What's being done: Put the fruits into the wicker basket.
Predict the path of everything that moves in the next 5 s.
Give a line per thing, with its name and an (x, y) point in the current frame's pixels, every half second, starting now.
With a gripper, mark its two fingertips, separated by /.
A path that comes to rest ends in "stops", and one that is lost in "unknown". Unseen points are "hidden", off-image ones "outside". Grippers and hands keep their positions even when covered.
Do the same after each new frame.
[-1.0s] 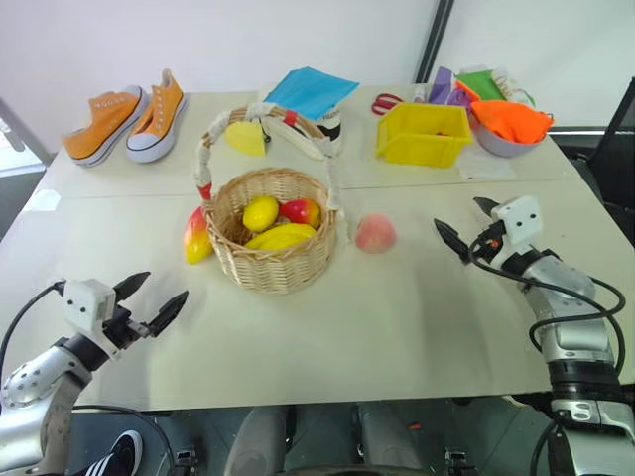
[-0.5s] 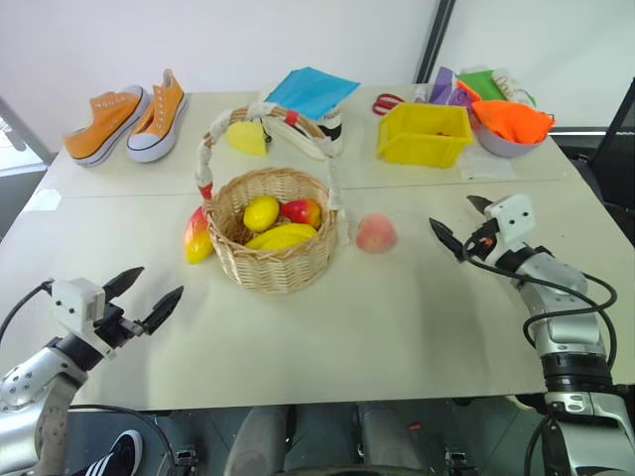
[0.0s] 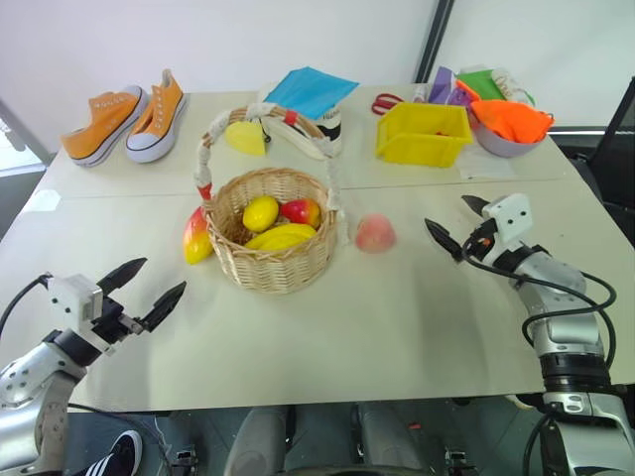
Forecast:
pink peach: (375, 233) (375, 233) (375, 233) (375, 233) (381, 237) (395, 246) (356, 200) (284, 191) (285, 192) stops
wicker basket: (271, 217) (271, 217) (271, 217) (271, 217) (271, 217) (271, 217) (271, 217) (271, 217) (276, 216) (278, 216) (284, 215)
left gripper: (147, 258)/(187, 281) (169, 259)/(202, 291) (186, 272)/(214, 309) (186, 272)/(215, 310) (184, 270)/(215, 307) (181, 263)/(213, 299) (178, 251)/(209, 284) (175, 250)/(207, 282) (168, 241)/(204, 270) (178, 219)/(214, 234) (188, 221)/(225, 234)
right gripper: (425, 218)/(461, 195) (403, 261)/(425, 227) (380, 246)/(402, 214) (367, 242)/(390, 215) (366, 247)/(389, 219) (383, 258)/(404, 227) (347, 217)/(371, 178) (270, 208)/(294, 173) (280, 221)/(306, 179) (348, 291)/(357, 239) (362, 305)/(367, 250)

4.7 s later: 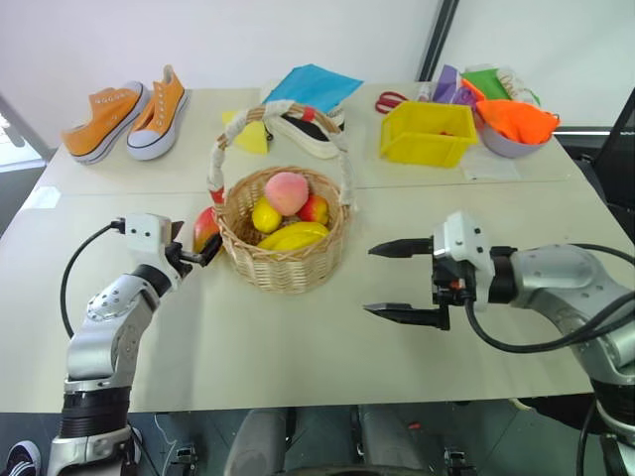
pink peach: (287, 192) (290, 192) (293, 192) (295, 192) (297, 192) (296, 192) (295, 191) (293, 192) (304, 189) (387, 179) (490, 177)
large red-yellow mango: (208, 233) (208, 231) (208, 228) (193, 230) (224, 213) (277, 194) (279, 219) (271, 223) (284, 220) (366, 206) (461, 197)
wicker basket: (282, 215) (286, 215) (289, 214) (292, 214) (294, 214) (293, 214) (291, 214) (289, 214) (302, 210) (389, 199) (490, 194)
left gripper: (185, 221)/(220, 234) (189, 221)/(228, 235) (192, 220)/(229, 232) (173, 221)/(214, 240) (202, 204)/(245, 225) (257, 180)/(295, 201) (247, 192)/(279, 223) (163, 232)/(196, 259) (162, 240)/(193, 266) (200, 227)/(229, 254) (247, 217)/(270, 245)
right gripper: (363, 307)/(368, 252) (361, 303)/(366, 249) (359, 296)/(365, 243) (363, 268)/(375, 220) (365, 256)/(380, 210) (364, 253)/(382, 207) (356, 227)/(380, 187) (328, 187)/(364, 164) (344, 168)/(368, 156) (443, 155)/(455, 152) (546, 157)/(579, 156)

